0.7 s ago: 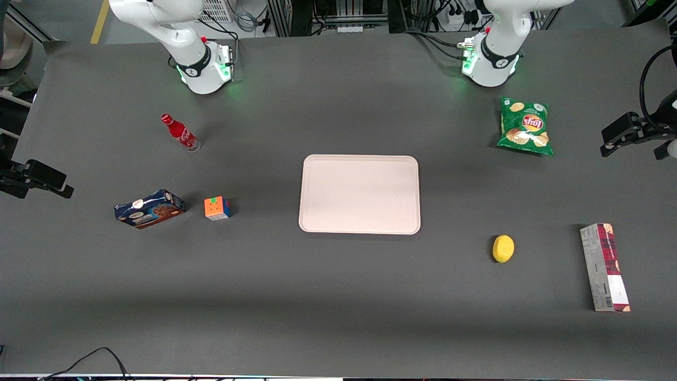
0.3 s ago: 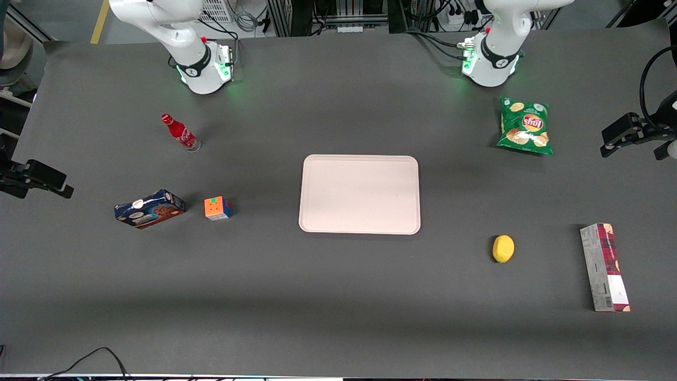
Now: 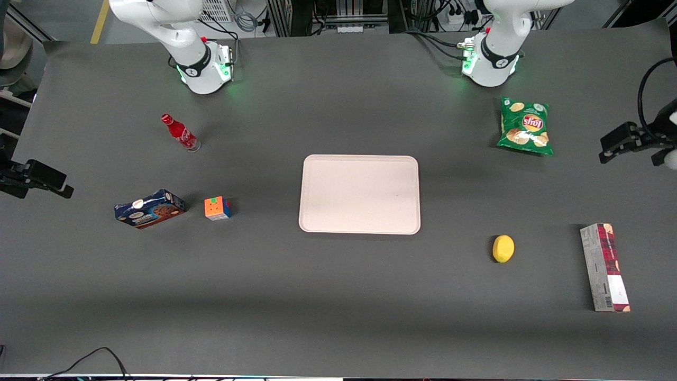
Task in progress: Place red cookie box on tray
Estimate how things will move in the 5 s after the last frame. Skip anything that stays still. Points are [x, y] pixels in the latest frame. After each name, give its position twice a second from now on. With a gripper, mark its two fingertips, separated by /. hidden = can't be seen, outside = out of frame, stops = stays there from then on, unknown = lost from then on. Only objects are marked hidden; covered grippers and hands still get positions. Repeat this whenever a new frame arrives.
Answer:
red cookie box: [605, 267] [605, 267] [605, 267] [605, 267] [605, 267] [600, 259] [591, 245] [573, 231] [506, 210] [438, 189] [409, 181]
gripper: [601, 159]/[650, 162] [617, 204]/[662, 208] [617, 235]/[657, 241] [590, 250]/[624, 254] [587, 254]/[619, 259] [598, 264]/[606, 265] [594, 254]/[598, 255] [573, 224]/[578, 224] [496, 184]/[502, 185] [418, 169]/[423, 169] [404, 168]/[409, 169]

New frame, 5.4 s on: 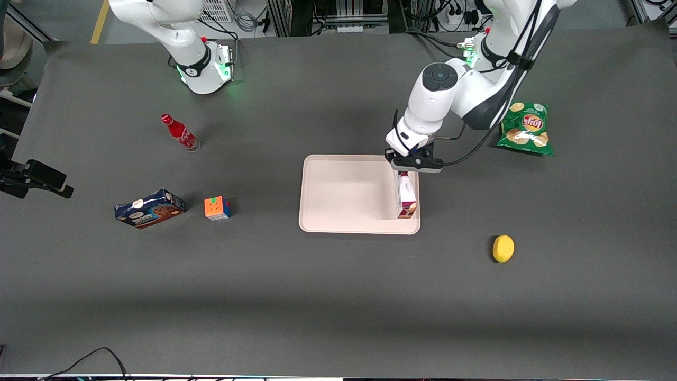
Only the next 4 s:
gripper: [400, 172]/[404, 172] [407, 185]/[411, 185] [405, 186]/[409, 187] [400, 187]/[414, 188] [399, 199]/[429, 199] [417, 211]/[452, 207] [496, 214]/[536, 210] [604, 182]/[653, 179] [609, 176]/[659, 175]

